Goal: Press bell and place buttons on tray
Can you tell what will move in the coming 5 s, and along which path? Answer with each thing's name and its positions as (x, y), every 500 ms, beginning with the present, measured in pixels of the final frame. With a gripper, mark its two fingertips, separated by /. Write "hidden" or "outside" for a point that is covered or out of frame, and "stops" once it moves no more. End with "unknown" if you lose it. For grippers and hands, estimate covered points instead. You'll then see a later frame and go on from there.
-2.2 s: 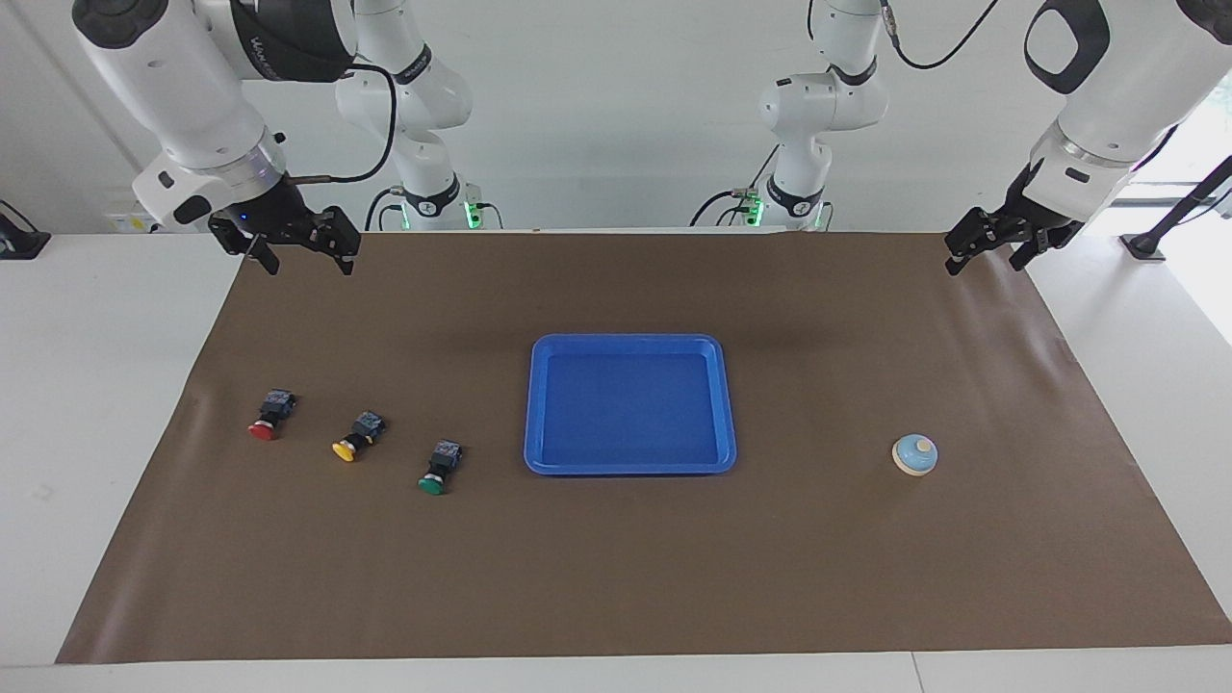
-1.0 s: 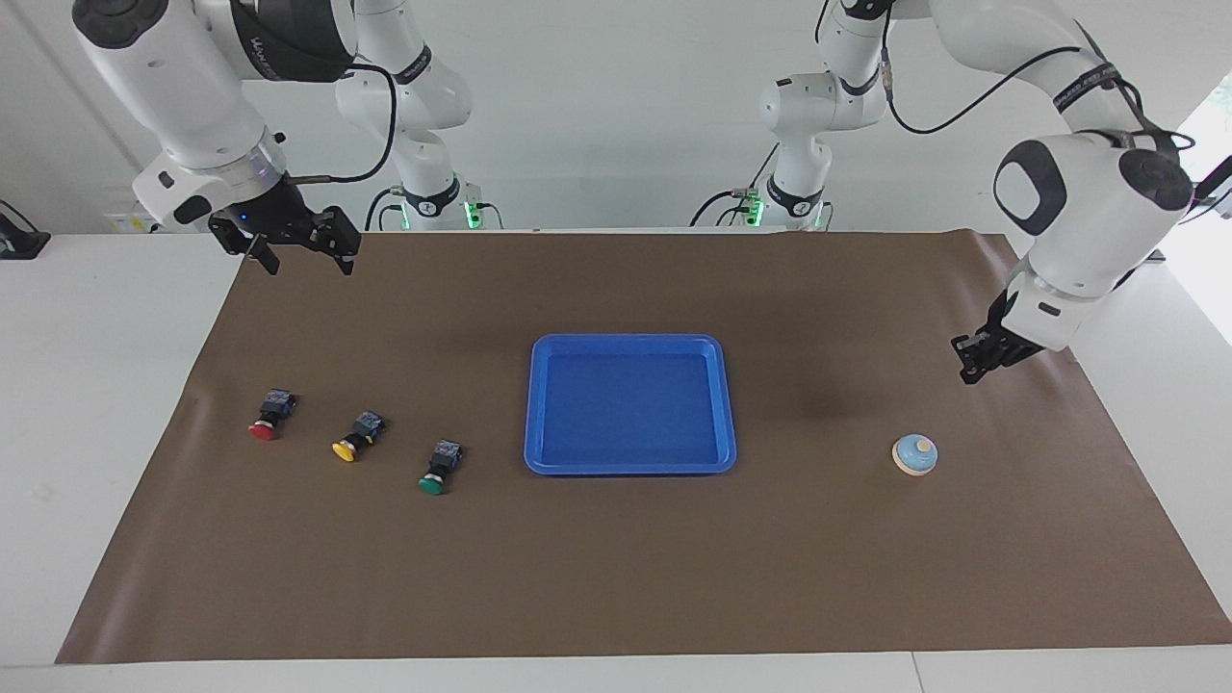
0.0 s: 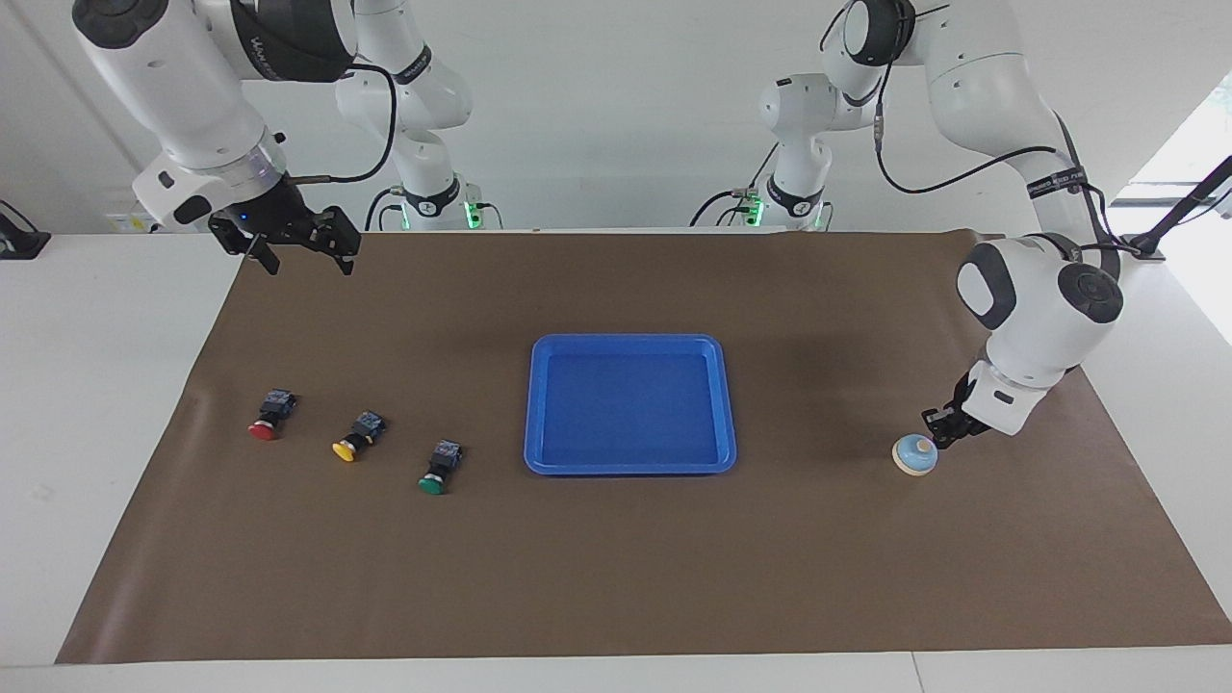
robot's left gripper: (943, 443)/(943, 443) (930, 445)/(930, 445) (930, 444)/(930, 444) (938, 395)/(973, 390) (953, 310)/(1010, 303) (956, 281)/(1015, 275) (956, 281)/(1014, 275) (947, 274)/(1006, 268) stops
robot's right gripper: (277, 268)/(346, 269) (277, 268)/(346, 269) (277, 268)/(346, 269) (277, 268)/(346, 269) (277, 268)/(346, 269) (278, 266)/(347, 267) (279, 264)/(347, 265) (307, 309)/(370, 315) (371, 377)/(427, 389) (408, 423)/(460, 434) (418, 452)/(468, 462)

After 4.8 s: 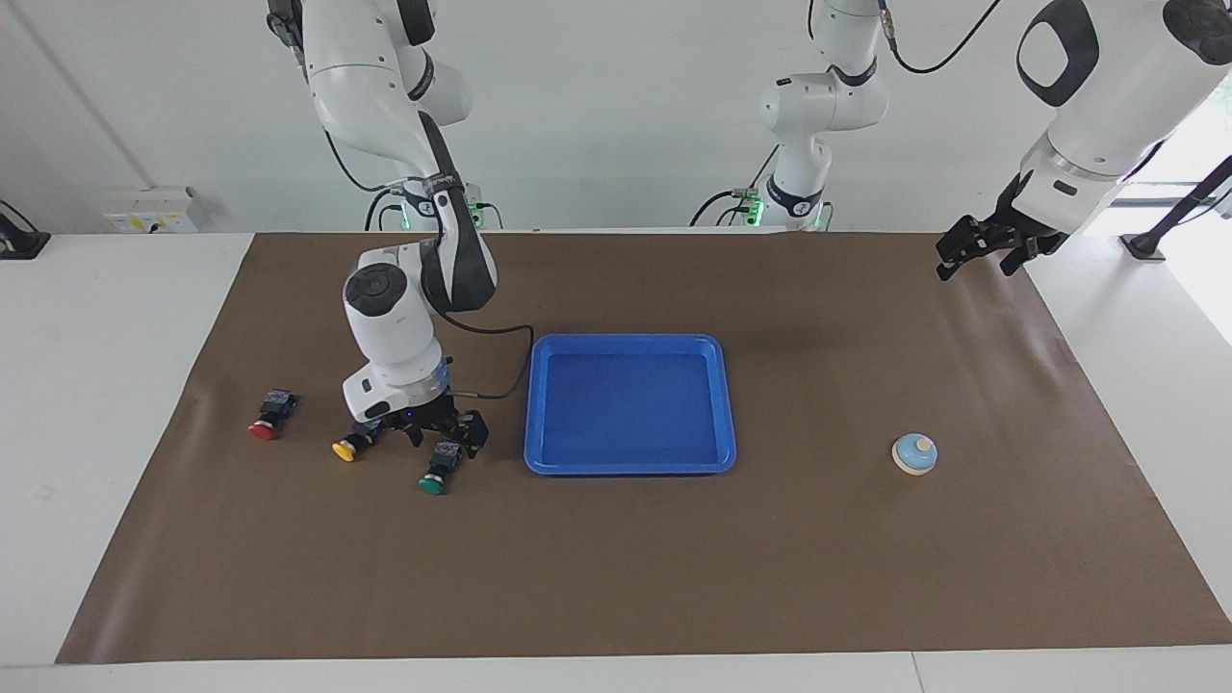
green push button: (441, 466) (441, 466) (442, 462) (502, 420) (549, 404) (575, 398) stops
robot's right gripper: (420, 445)/(471, 456) (423, 458)/(463, 466) (433, 457)/(455, 462) (492, 413)/(517, 415) (552, 393)/(576, 394) (565, 392)/(587, 392) (559, 388)/(599, 392) (480, 397)/(533, 411) (348, 413)/(397, 434) (332, 426)/(376, 446) (349, 431)/(383, 446)

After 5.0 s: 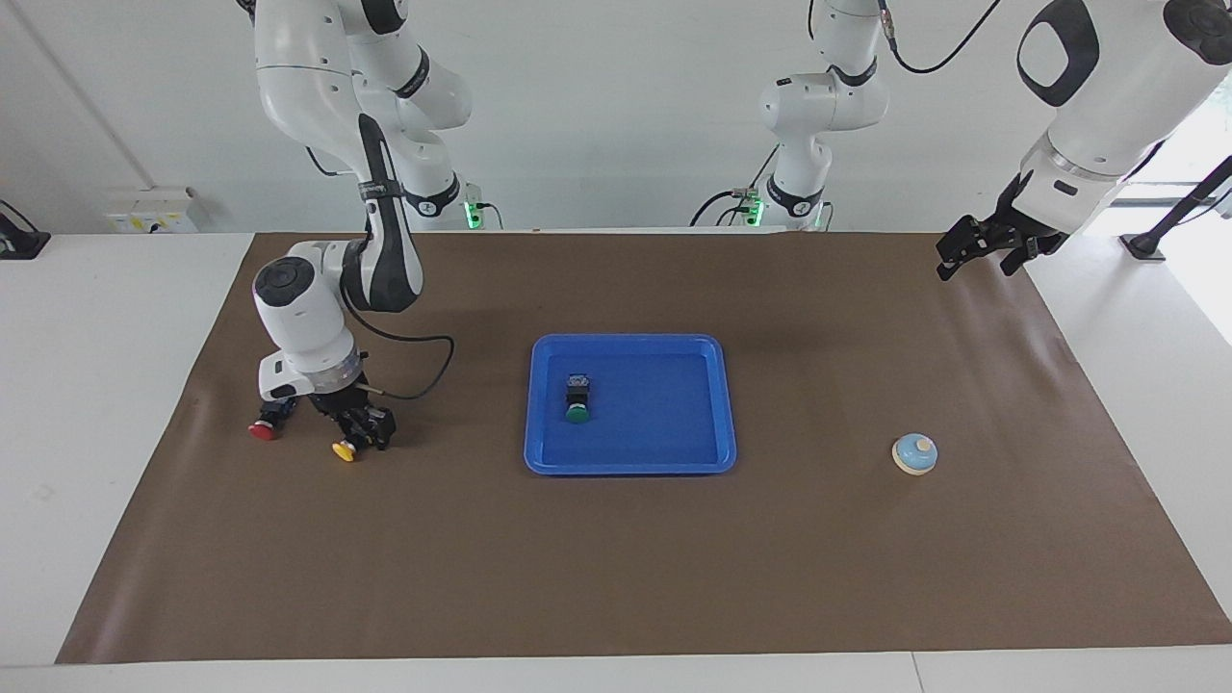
yellow push button: (356, 435) (362, 431) (472, 396) (616, 377) stops
robot's right gripper: (350, 432)/(382, 446) (363, 430)/(383, 437) (471, 390)/(497, 395) (606, 375)/(631, 375) (614, 386)/(635, 386) (606, 375)/(644, 375) (523, 372)/(579, 382) (365, 387)/(422, 405) (223, 399)/(280, 412) (219, 403)/(270, 416) (243, 412)/(292, 424)

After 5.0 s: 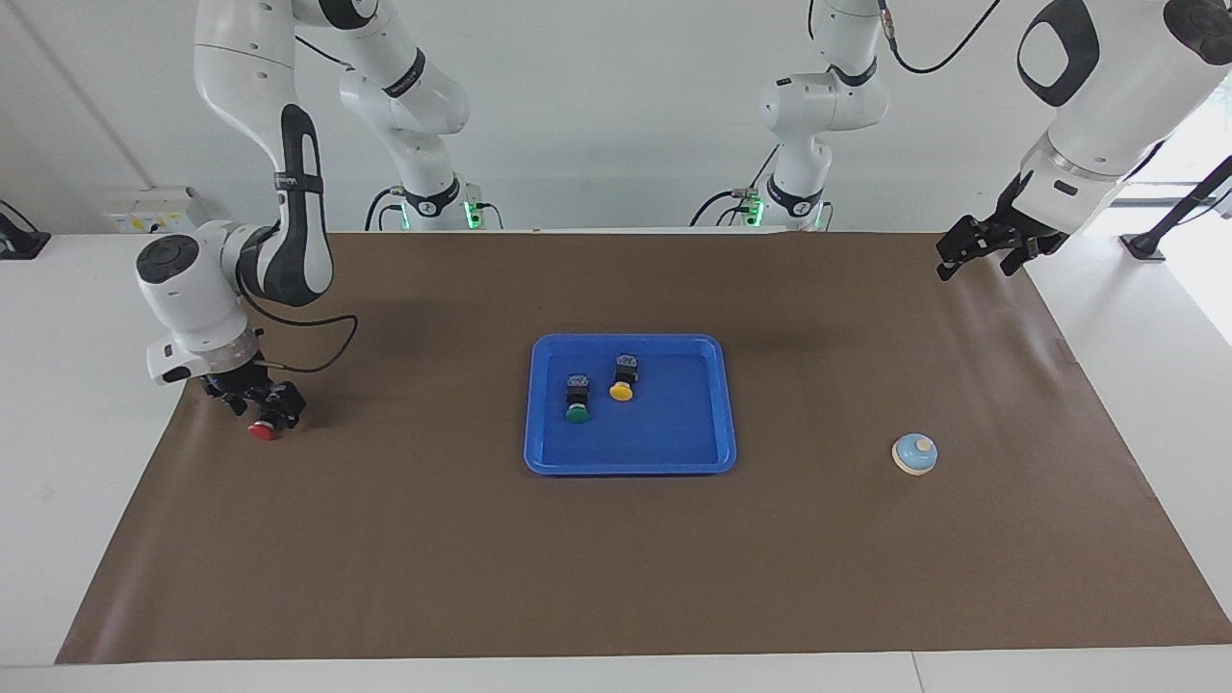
red push button: (271, 414) (272, 414) (278, 418) (387, 403) (519, 381) (633, 391) (671, 389) (681, 393) stops
robot's right gripper: (241, 412)/(290, 424) (256, 415)/(294, 424) (270, 421)/(292, 425) (331, 414)/(355, 417) (501, 383)/(526, 385) (617, 393)/(641, 395) (658, 392)/(681, 392) (670, 397)/(691, 398) (643, 391)/(692, 399) (509, 396)/(566, 414) (324, 368)/(390, 373)

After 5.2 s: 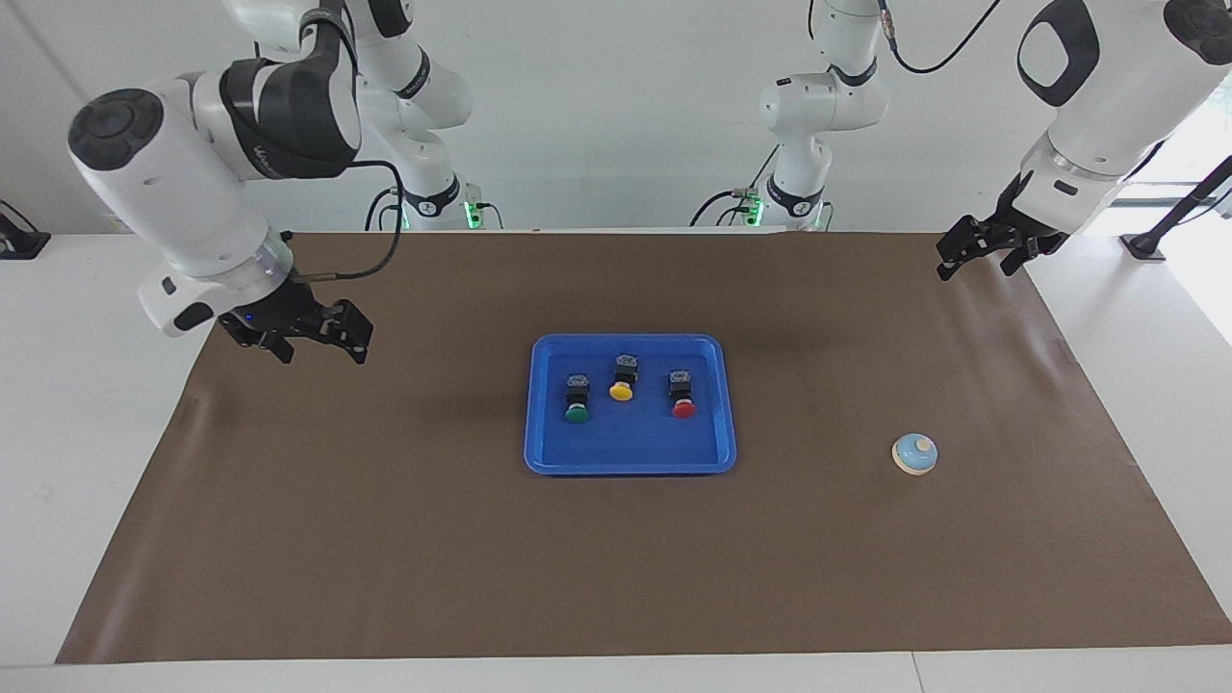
robot's left gripper: (948, 273)/(1007, 267) (948, 273)/(1007, 267) (948, 273)/(1007, 267) (948, 273)/(1007, 267) (948, 273)/(1007, 267) (950, 276)/(1008, 269) (965, 342)/(978, 340) (952, 438)/(952, 438) (949, 454)/(949, 454) (939, 451)/(940, 450) (938, 449)/(938, 449)
robot's right gripper: (291, 356)/(359, 357) (263, 276)/(331, 276) (273, 265)/(339, 266) (244, 262)/(314, 264) stops

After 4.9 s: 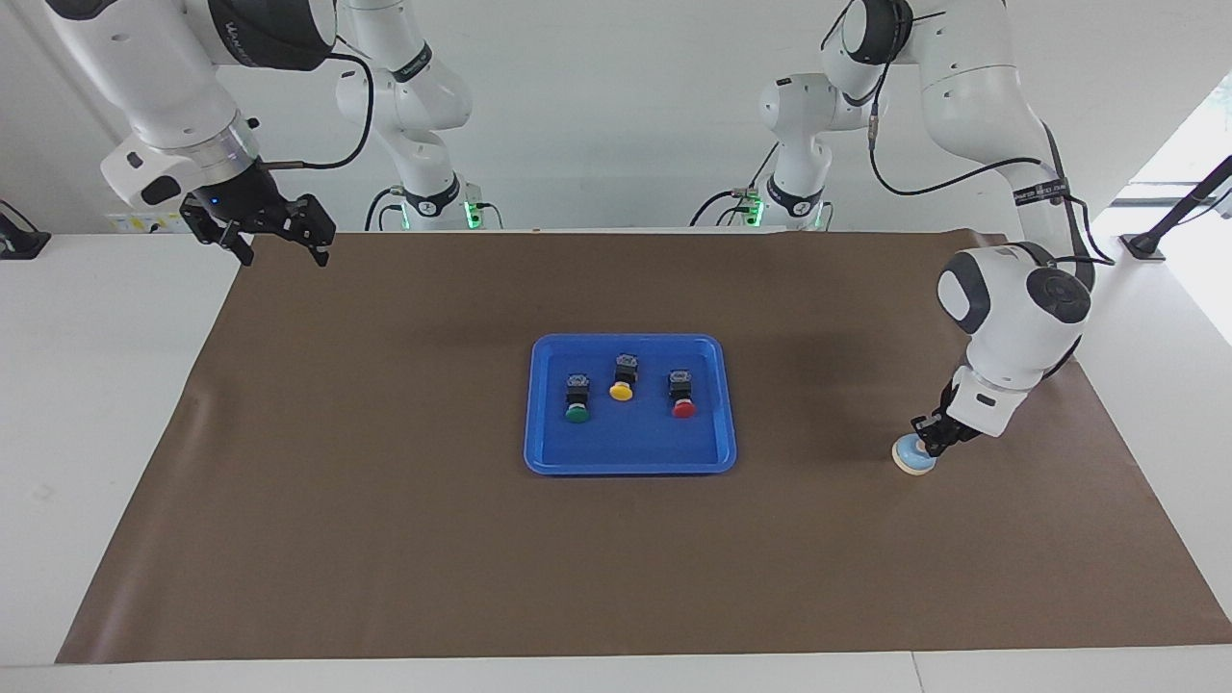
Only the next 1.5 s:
robot's left gripper: (938, 450)/(938, 450) (958, 413)/(967, 411) (970, 309)/(1020, 301) (964, 251)/(1024, 242)

